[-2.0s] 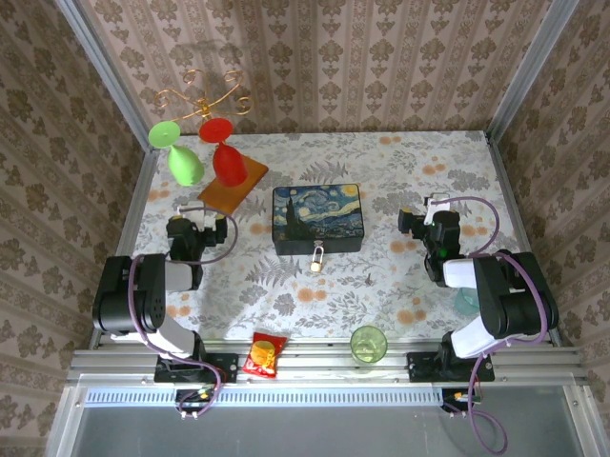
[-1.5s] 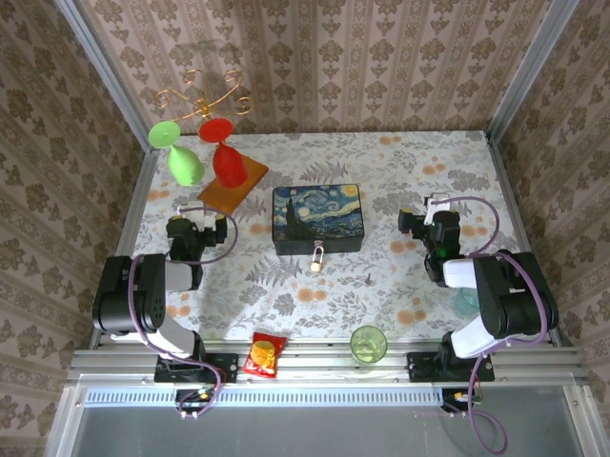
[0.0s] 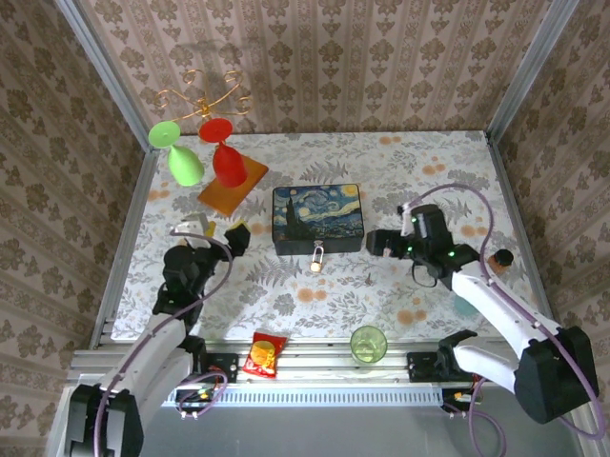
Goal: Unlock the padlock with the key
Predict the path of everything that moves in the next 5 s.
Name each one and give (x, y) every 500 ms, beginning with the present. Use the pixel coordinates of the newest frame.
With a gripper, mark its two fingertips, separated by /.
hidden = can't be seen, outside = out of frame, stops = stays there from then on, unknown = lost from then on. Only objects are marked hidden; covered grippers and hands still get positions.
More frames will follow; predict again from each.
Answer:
small silver key: (368, 280) hidden hidden hidden hidden hidden hidden (330, 243) (329, 253) (331, 260) (336, 260)
robot's left gripper: (215, 222)/(243, 221) (270, 243)/(299, 249) (297, 245)/(328, 254) (294, 244)/(325, 253) (291, 245)/(322, 253) (290, 245)/(321, 254) (290, 242)/(318, 243) (309, 252)/(318, 235) (329, 252)/(328, 231) (341, 253)/(339, 238) (340, 249)/(339, 242)
robot's right gripper: (371, 237)/(401, 238) (353, 273)/(372, 270) (357, 281)/(373, 278) (365, 286)/(375, 285) (365, 284)/(372, 283) (367, 279)/(368, 279) (358, 264)/(359, 264) (337, 248)/(338, 247) (326, 254)/(326, 253) (328, 264)/(329, 264) (338, 263)/(339, 263)

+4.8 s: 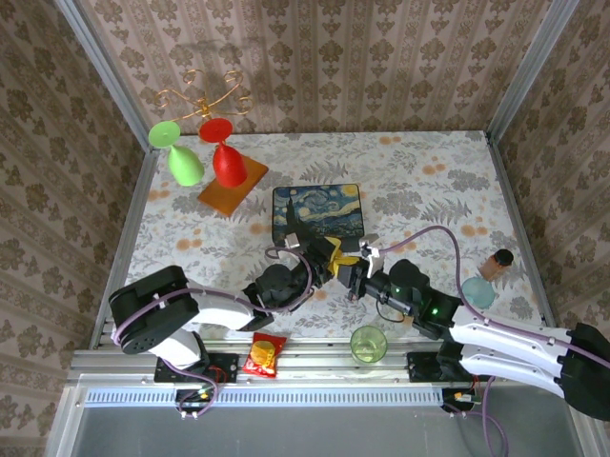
small silver key: (335, 260) (338, 261) (335, 259) (337, 248) (340, 242) (340, 243) (340, 244) (340, 245) (339, 246) (340, 250) (341, 255)
robot's left gripper: (340, 250)/(339, 241) (339, 248)/(339, 244) (336, 246)/(337, 246) (337, 225)/(337, 225) (342, 239)/(343, 240) (343, 236)/(343, 236) (342, 235)/(343, 235) (342, 237)/(342, 237) (342, 236)/(342, 237) (341, 235)/(341, 236) (301, 220)/(319, 233)
robot's right gripper: (335, 262)/(335, 262) (341, 264)/(342, 264) (342, 267)/(346, 264) (353, 256)/(368, 245) (341, 256)/(345, 247) (333, 258)/(334, 253) (331, 251)/(331, 250) (331, 256)/(332, 249) (332, 253)/(332, 250) (331, 252)/(331, 251) (343, 256)/(343, 256)

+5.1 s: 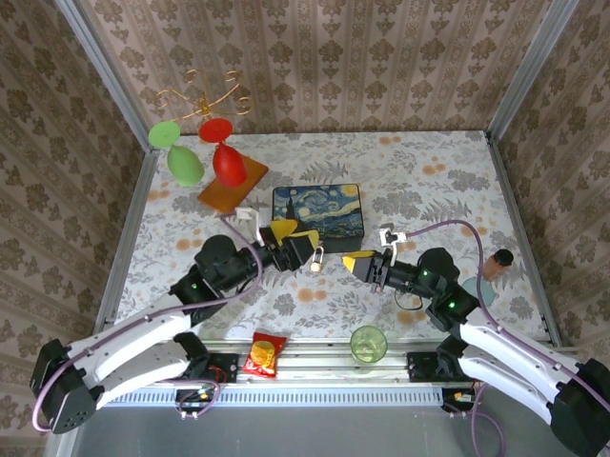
brass padlock: (316, 260) (316, 260) (317, 260) (318, 260) (318, 260) (319, 260) (323, 253) stops
small silver key: (341, 256) (356, 258) (357, 262) (358, 266) (358, 269) (359, 271) (346, 277) (340, 270) (334, 264) stops
robot's left gripper: (297, 223)/(316, 233) (296, 262)/(318, 266) (308, 260)/(324, 264) (320, 263)/(327, 265) (326, 263)/(332, 264) (324, 264)/(326, 264) (327, 259)/(328, 259) stops
robot's right gripper: (345, 257)/(345, 257) (359, 259)/(359, 259) (361, 266)/(361, 266) (362, 267)/(362, 267) (363, 269)/(363, 269) (364, 270)/(364, 270) (351, 278)/(351, 278) (341, 272)/(341, 272) (339, 265)/(339, 265) stops

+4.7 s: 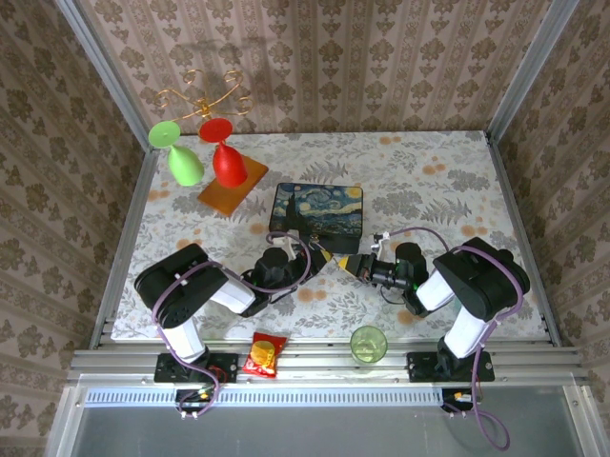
Starry Night tin box: (316, 218) (316, 217) (317, 218) (317, 219) (318, 219) (318, 218) (319, 217) (325, 217) (327, 216) (329, 218) (330, 220)
brass padlock: (322, 251) (323, 250) (324, 250) (324, 250) (324, 249) (325, 248) (326, 245) (335, 244) (334, 250) (333, 255) (331, 259)
small silver key: (335, 258) (335, 261) (335, 260) (335, 259) (335, 257) (336, 255) (337, 251) (347, 254) (351, 272) (356, 273) (356, 270)
robot's left gripper: (327, 256)/(328, 255) (327, 254)/(328, 253) (328, 255)/(329, 254) (330, 256)/(331, 256) (330, 259)/(331, 258) (332, 254)/(333, 253) (334, 250)/(334, 249) (342, 249)/(343, 248) (341, 258)/(342, 257) (338, 269)/(343, 265) (328, 259)/(337, 255)
robot's right gripper: (340, 262)/(340, 262) (339, 263)/(339, 263) (338, 263)/(338, 263) (342, 259)/(342, 260) (340, 258)/(340, 259) (342, 257)/(342, 258) (342, 255)/(342, 255) (348, 249)/(349, 250) (355, 273)/(356, 273) (365, 268)/(365, 268) (359, 271)/(359, 271)

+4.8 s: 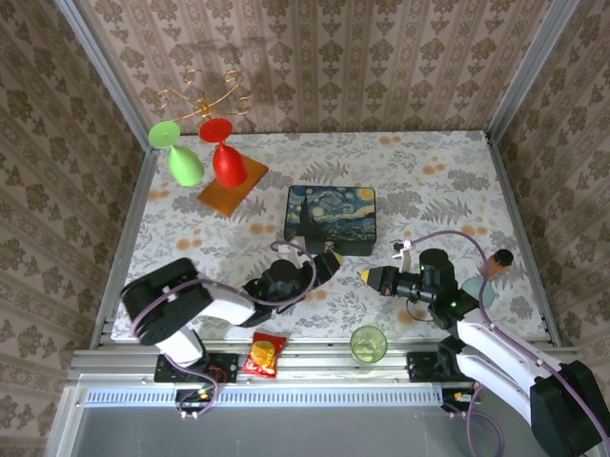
small silver key: (359, 273) (352, 266) (346, 260) (343, 260) (342, 259) (343, 256) (343, 253) (343, 253) (342, 252) (342, 253) (345, 259)
robot's left gripper: (330, 264)/(340, 258) (335, 260)/(342, 260) (343, 258)/(347, 258) (341, 254)/(345, 254) (344, 252)/(344, 252) (344, 247)/(345, 247) stops
robot's right gripper: (362, 273)/(363, 273) (354, 260)/(354, 260) (347, 259)/(347, 259) (346, 259)/(346, 259) (344, 260)/(345, 260) (344, 257)/(349, 256) (345, 255)/(345, 253) (344, 256)/(345, 254) (344, 257)/(345, 255) (342, 254)/(343, 254) (347, 258)/(347, 258)

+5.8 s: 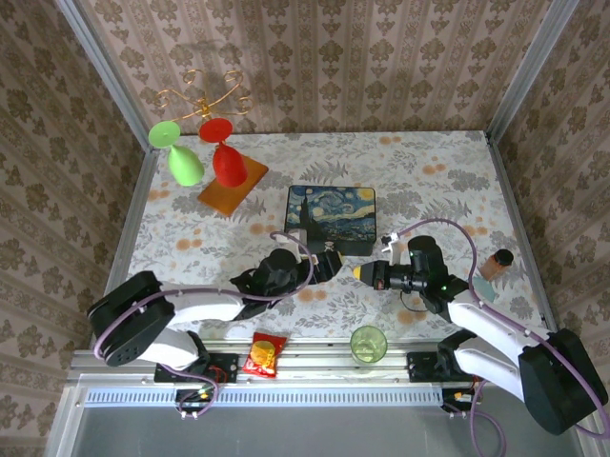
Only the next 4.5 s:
small silver key: (351, 269) (356, 274) (358, 275) (358, 276) (355, 282) (350, 278) (346, 274) (344, 271) stops
robot's left gripper: (315, 258)/(339, 256) (322, 262)/(340, 262) (331, 265)/(341, 265) (334, 261)/(343, 261) (338, 262)/(340, 262) stops
robot's right gripper: (355, 271)/(355, 271) (361, 274)/(361, 274) (363, 275)/(363, 275) (363, 277)/(363, 277) (360, 283)/(360, 283) (352, 279)/(352, 279) (348, 276)/(348, 276) (347, 273)/(348, 273) stops

